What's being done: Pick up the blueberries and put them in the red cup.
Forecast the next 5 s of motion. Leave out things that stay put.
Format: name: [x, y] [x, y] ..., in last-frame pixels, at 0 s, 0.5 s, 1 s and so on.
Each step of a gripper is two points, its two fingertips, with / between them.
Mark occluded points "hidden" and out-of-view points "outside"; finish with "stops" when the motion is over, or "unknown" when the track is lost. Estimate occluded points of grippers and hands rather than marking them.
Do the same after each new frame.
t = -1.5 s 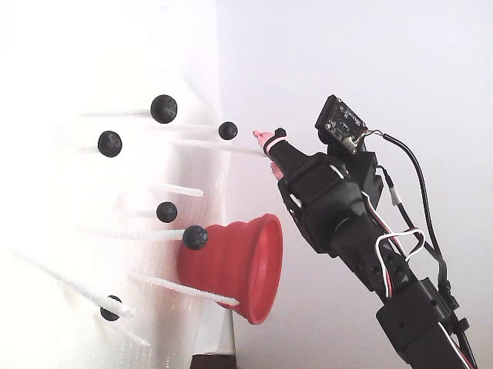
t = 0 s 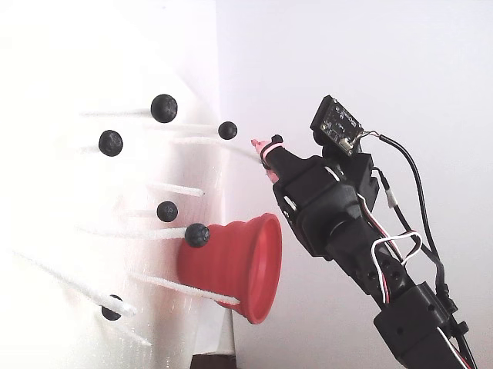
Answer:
black gripper with pink tips: [254, 143]/[267, 168] [259, 146]/[271, 171] [263, 149]/[276, 175] [274, 168]/[287, 194] [286, 191]/[298, 216] [299, 214]/[310, 239] [305, 237]/[314, 262] [309, 253]/[317, 278] [305, 259]/[314, 283] [292, 258]/[302, 282] [277, 252]/[288, 277]

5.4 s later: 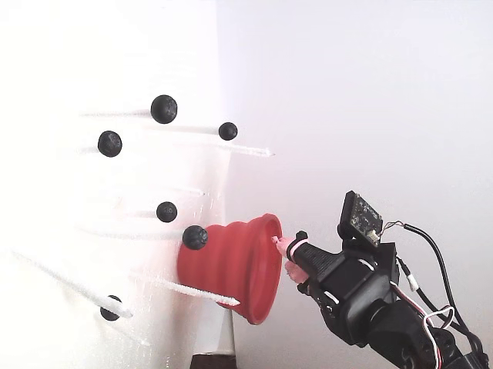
black gripper with pink tips: [275, 240]/[286, 265] [257, 239]/[270, 265] [243, 239]/[258, 266] [235, 242]/[253, 269] [219, 236]/[237, 263] [203, 230]/[221, 257] [185, 218]/[207, 246] [168, 205]/[193, 235] [151, 201]/[178, 230] [142, 201]/[170, 229] [144, 207]/[169, 232]

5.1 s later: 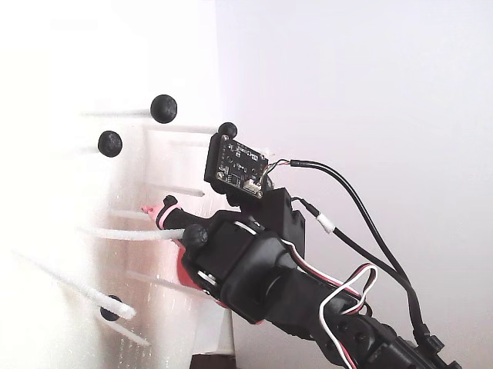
black gripper with pink tips: [145, 209]/[169, 234] [146, 211]/[170, 234] [148, 218]/[171, 240] [155, 219]/[177, 240] [192, 221]/[211, 244] [216, 243]/[232, 265] [251, 254]/[267, 278] [273, 272]/[285, 293] [298, 274]/[308, 295] [301, 275]/[312, 298] [304, 276]/[316, 300]

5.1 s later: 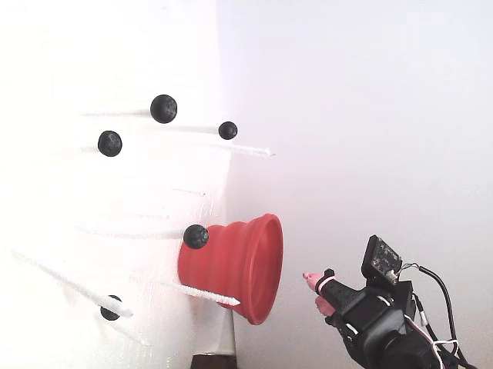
black gripper with pink tips: [305, 276]/[317, 301] [298, 261]/[311, 285] [294, 244]/[307, 267] [294, 222]/[309, 247] [281, 215]/[301, 242] [266, 207]/[290, 234] [246, 197]/[272, 225] [227, 187]/[254, 216] [224, 159]/[251, 186] [214, 139]/[243, 164] [208, 129]/[237, 152]

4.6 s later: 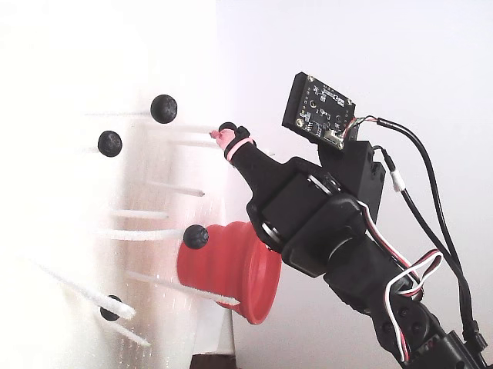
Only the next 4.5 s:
black gripper with pink tips: [213, 135]/[241, 160] [206, 128]/[236, 150] [200, 121]/[231, 140] [205, 119]/[235, 135] [204, 125]/[236, 138] [197, 134]/[233, 144] [207, 135]/[246, 147] [206, 144]/[243, 154] [228, 168]/[261, 179] [260, 187]/[288, 203]

